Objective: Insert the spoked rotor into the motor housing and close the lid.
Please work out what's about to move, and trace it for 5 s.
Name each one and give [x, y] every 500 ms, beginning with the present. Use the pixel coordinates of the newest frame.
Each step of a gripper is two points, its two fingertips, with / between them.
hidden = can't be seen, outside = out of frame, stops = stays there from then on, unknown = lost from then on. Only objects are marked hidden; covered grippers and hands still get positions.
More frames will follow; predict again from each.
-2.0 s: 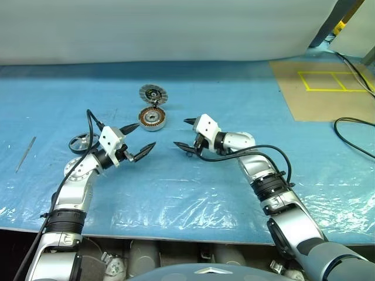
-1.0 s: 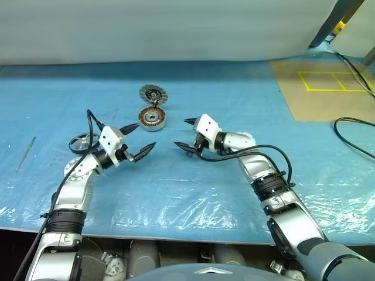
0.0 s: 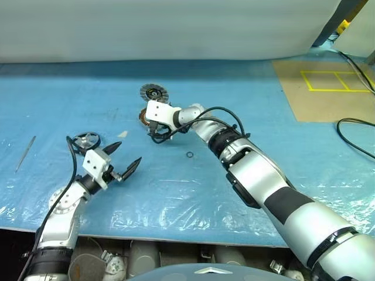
motor housing with copper coils: [152, 118] [153, 119] [153, 120] [151, 124] [152, 125] [153, 126] [152, 128] [153, 133] [153, 153] [154, 158] [154, 158]
round gray motor lid: [154, 94] [157, 99] [159, 104] [153, 100] [154, 101] [154, 102] [150, 106] [149, 111] [147, 128] [146, 133] [148, 132]
left gripper: [122, 142]/[142, 157] [121, 140]/[142, 155] [120, 138]/[141, 153] [121, 138]/[142, 153] [123, 137]/[144, 153] [125, 137]/[145, 153] [125, 137]/[145, 153] [126, 139]/[146, 155] [128, 149]/[147, 166] [128, 154]/[146, 172] [132, 154]/[150, 173]
right gripper: [154, 111]/[148, 134] [153, 118]/[149, 144] [151, 125]/[151, 153] [150, 122]/[148, 150] [148, 114]/[142, 136] [150, 119]/[146, 138] [152, 125]/[148, 139] [157, 131]/[155, 144] [158, 150]/[157, 165] [155, 156]/[151, 182] [160, 126]/[154, 154]

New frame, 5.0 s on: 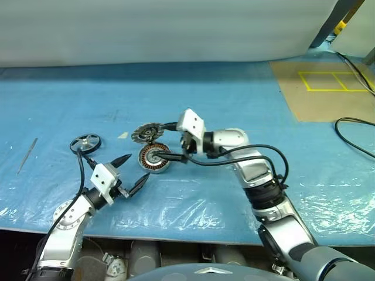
small black ring: hidden [189, 154] [189, 154] [189, 154] [182, 152] [161, 150] [157, 152] [154, 155] stops
right gripper: [160, 126]/[154, 154] [180, 141]/[172, 164] [189, 147]/[181, 168] [189, 151]/[185, 162] [182, 150]/[181, 153] [160, 148]/[160, 152] [157, 149]/[156, 154] [155, 150]/[153, 156] stops

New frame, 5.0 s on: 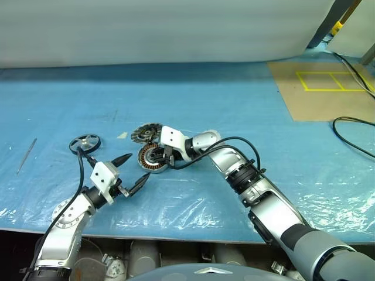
left gripper: [132, 153]/[150, 173] [132, 153]/[150, 172] [132, 152]/[151, 171] [133, 150]/[151, 170] [133, 150]/[151, 170] [133, 150]/[151, 169] [134, 150]/[151, 169] [132, 154]/[149, 173] [126, 153]/[143, 173] [101, 152]/[115, 172] [73, 130]/[80, 143]
right gripper: [152, 152]/[151, 157] [154, 152]/[152, 157] [153, 143]/[148, 162] [151, 152]/[151, 154] [150, 152]/[150, 154] [151, 157]/[150, 159] [150, 161]/[150, 163] [148, 158]/[148, 160] [151, 155]/[151, 157] [158, 150]/[158, 153] [164, 154]/[164, 156]

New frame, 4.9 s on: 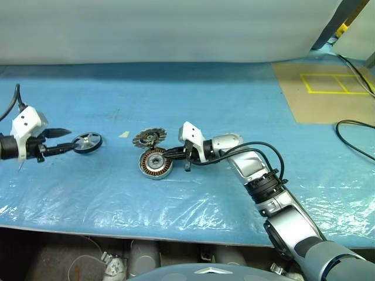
spoked metal rotor: [87, 143] [89, 142] [91, 142] [92, 142] [91, 143] [90, 142] [116, 148] [145, 157] [152, 157] [150, 158] [157, 160]
left gripper: [71, 132]/[79, 145] [79, 125]/[86, 138] [83, 129]/[89, 142] [86, 132]/[92, 145] [88, 135]/[91, 147] [88, 136]/[90, 145] [114, 145]/[117, 151] [142, 154]/[145, 160] [148, 153]/[152, 160] [146, 154]/[150, 161] [141, 153]/[151, 166]
right gripper: [162, 153]/[162, 156] [172, 156]/[172, 158] [175, 157]/[175, 159] [176, 156]/[176, 158] [176, 156]/[176, 158] [178, 150]/[178, 152] [182, 148]/[182, 150] [186, 150]/[186, 152] [187, 152]/[187, 154] stops

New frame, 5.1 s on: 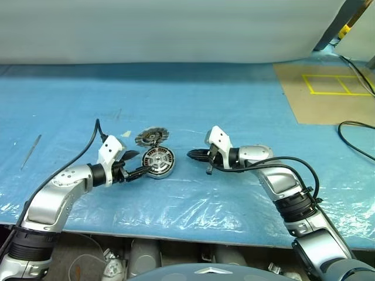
motor housing with copper coils: [158, 162] [159, 162] [158, 161] [157, 160] [155, 158] [154, 158] [153, 159] [152, 160] [150, 159] stops
round gray motor lid: [152, 137] [154, 136] [154, 135] [154, 133] [154, 132] [154, 138] [153, 146] [152, 154] [149, 156] stops
left gripper: [139, 153]/[152, 167] [155, 150]/[162, 157] [162, 148]/[164, 150] [160, 128]/[161, 130] [158, 108]/[159, 109] [155, 121]/[156, 123] [147, 139]/[148, 141] [138, 157]/[139, 159] [131, 163]/[132, 165] [125, 162]/[127, 163] [126, 160]/[128, 162]
right gripper: [187, 153]/[187, 155] [185, 152]/[185, 153] [182, 149]/[182, 151] [183, 149]/[183, 151] [184, 150]/[184, 152] [178, 148]/[176, 154] [167, 144]/[162, 157] [157, 141]/[148, 161] [149, 142]/[143, 162] [145, 142]/[139, 162] [146, 142]/[141, 161]

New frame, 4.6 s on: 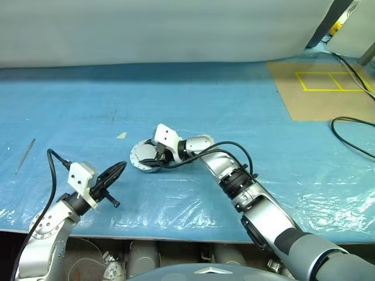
motor housing with copper coils: [147, 157] [149, 157] [150, 157] [150, 157] [150, 156] [153, 151] stops
round gray motor lid: [146, 155] [148, 154] [150, 154] [150, 154] [150, 154] [153, 148] stops
left gripper: [125, 161]/[127, 163] [126, 160]/[128, 161] [128, 159]/[130, 161] [131, 159]/[133, 161] [135, 157]/[137, 159] [140, 154]/[142, 155] [144, 146]/[145, 148] [147, 139]/[149, 141] [152, 142]/[153, 144] stops
right gripper: [145, 142]/[139, 162] [146, 142]/[141, 161] [148, 142]/[143, 161] [148, 141]/[143, 160] [148, 142]/[142, 161] [151, 137]/[145, 154] [153, 135]/[145, 152] [154, 135]/[147, 153] [157, 135]/[149, 154] [167, 133]/[156, 152] [171, 135]/[162, 144]

